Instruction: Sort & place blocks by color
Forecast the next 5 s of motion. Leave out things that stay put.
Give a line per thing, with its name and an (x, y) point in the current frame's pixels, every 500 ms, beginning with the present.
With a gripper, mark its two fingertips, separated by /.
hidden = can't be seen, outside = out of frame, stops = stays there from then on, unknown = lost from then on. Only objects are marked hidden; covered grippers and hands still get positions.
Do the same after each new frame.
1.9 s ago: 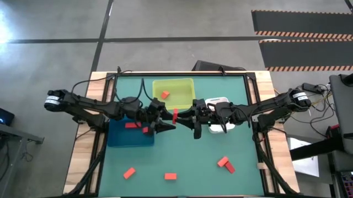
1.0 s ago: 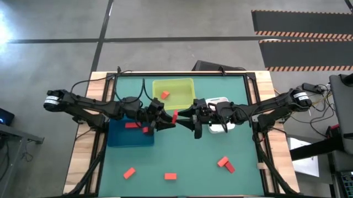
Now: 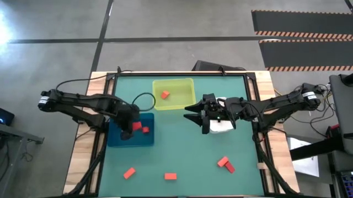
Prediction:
red block: (137, 126) (137, 131) (136, 134) (135, 133) stops
robot's left gripper: (131, 127)/(132, 132) (130, 130)/(130, 135) (131, 132)/(130, 137) (129, 132)/(129, 136) (129, 131)/(129, 137) (132, 130)/(132, 137) (144, 123)/(145, 130) (144, 119)/(145, 126) stops
robot's right gripper: (184, 115)/(185, 109) (184, 115)/(185, 109) (184, 115)/(185, 109) (184, 115)/(185, 109) (184, 115)/(185, 110) (185, 123)/(185, 120) (195, 142)/(199, 142) (216, 164)/(219, 159) (222, 170)/(222, 163) (221, 166)/(219, 159) (219, 163)/(217, 156)

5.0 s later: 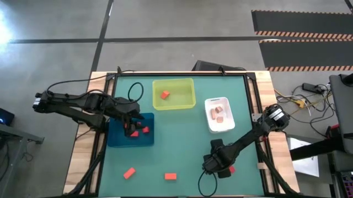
orange block: hidden hidden (205, 144) (193, 114) (181, 92) (177, 89) (178, 92) (178, 92) (178, 92) hidden (178, 92)
robot's left gripper: (144, 120)/(145, 127) (144, 120)/(144, 127) (145, 119)/(145, 127) (145, 119)/(145, 127) (147, 117)/(147, 125) (146, 116)/(148, 123) (146, 115)/(148, 122) (146, 115)/(148, 122) (146, 116)/(148, 123) (142, 121)/(144, 128) (139, 142)/(142, 147)
robot's right gripper: (219, 163)/(217, 156) (219, 161)/(218, 157) (205, 151)/(205, 146) (185, 109)/(188, 107) (178, 88)/(181, 87) (175, 87)/(178, 87) (176, 90)/(179, 89) (175, 90)/(181, 89) (172, 88)/(178, 87) (181, 107)/(187, 103) (188, 108)/(194, 102)

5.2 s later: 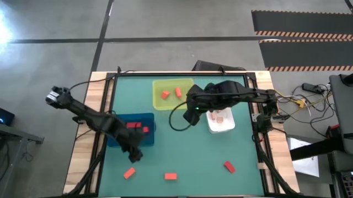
orange block: (129, 173) hidden hidden hidden hidden (142, 165) (155, 145) (166, 127) (172, 120) stops
robot's left gripper: (135, 154)/(139, 160) (128, 169)/(131, 177) (127, 168)/(130, 176) (127, 167)/(130, 174) (128, 169)/(129, 173) (131, 173)/(133, 177) (154, 147)/(155, 151) (172, 123)/(172, 128) (174, 118)/(174, 124) stops
robot's right gripper: (191, 108)/(196, 101) (192, 114)/(196, 107) (192, 117)/(196, 110) (192, 117)/(196, 110) (192, 120)/(196, 112) (203, 129)/(205, 120) (197, 130)/(198, 120) (180, 137)/(181, 125) (176, 138)/(177, 126) (175, 134)/(176, 123) (176, 130)/(177, 119)

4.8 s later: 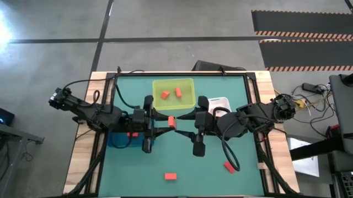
orange block: (172, 123) (172, 122) (172, 121) (172, 116) (174, 100) (177, 83) (178, 75) (176, 82) (179, 86) (179, 89) (178, 93)
robot's left gripper: (174, 120)/(174, 127) (174, 119)/(174, 126) (174, 119)/(174, 125) (173, 113)/(174, 126) (157, 101)/(158, 113) (141, 79)/(145, 88) (139, 63)/(144, 70) (133, 54)/(139, 60) stops
robot's right gripper: (176, 130)/(177, 119) (174, 129)/(175, 118) (172, 126)/(173, 120) (174, 125)/(174, 119) (189, 114)/(190, 109) (182, 86)/(184, 83) (180, 81)/(183, 79) (180, 88)/(182, 85) (183, 92)/(186, 90) (183, 92)/(186, 90) (183, 91)/(187, 87)

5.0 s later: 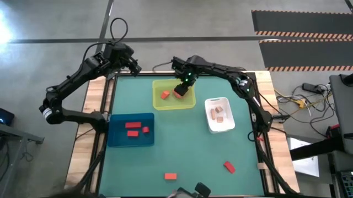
robot's left gripper: (130, 54)/(137, 60) (136, 56)/(142, 61) (140, 57)/(145, 62) (140, 57)/(145, 62) (137, 56)/(139, 61) (140, 59)/(142, 65) (144, 60)/(147, 66) (145, 60)/(147, 65) stops
robot's right gripper: (183, 91)/(187, 87) (188, 74)/(191, 71) (197, 89)/(200, 88) (211, 134)/(213, 130) (241, 161)/(241, 156) (257, 170)/(257, 163) (257, 170)/(258, 159) (258, 172)/(259, 162) (261, 172)/(262, 162) (261, 170)/(261, 165) (261, 172)/(260, 168)

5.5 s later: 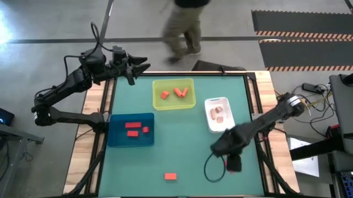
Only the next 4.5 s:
robot's left gripper: (147, 60)/(150, 65) (147, 59)/(149, 65) (145, 59)/(148, 64) (146, 60)/(149, 65) (148, 60)/(151, 65) (150, 63)/(152, 68) (158, 105)/(159, 111) (159, 152)/(158, 160) (161, 166)/(159, 176) (170, 170)/(168, 179)
robot's right gripper: (235, 162)/(235, 157) (216, 118)/(218, 116) (215, 115)/(218, 114) (213, 119)/(216, 117) (212, 120)/(217, 118) (209, 118)/(215, 116) (200, 116)/(204, 112) (199, 119)/(203, 114) (199, 115)/(204, 111) (200, 114)/(204, 110)

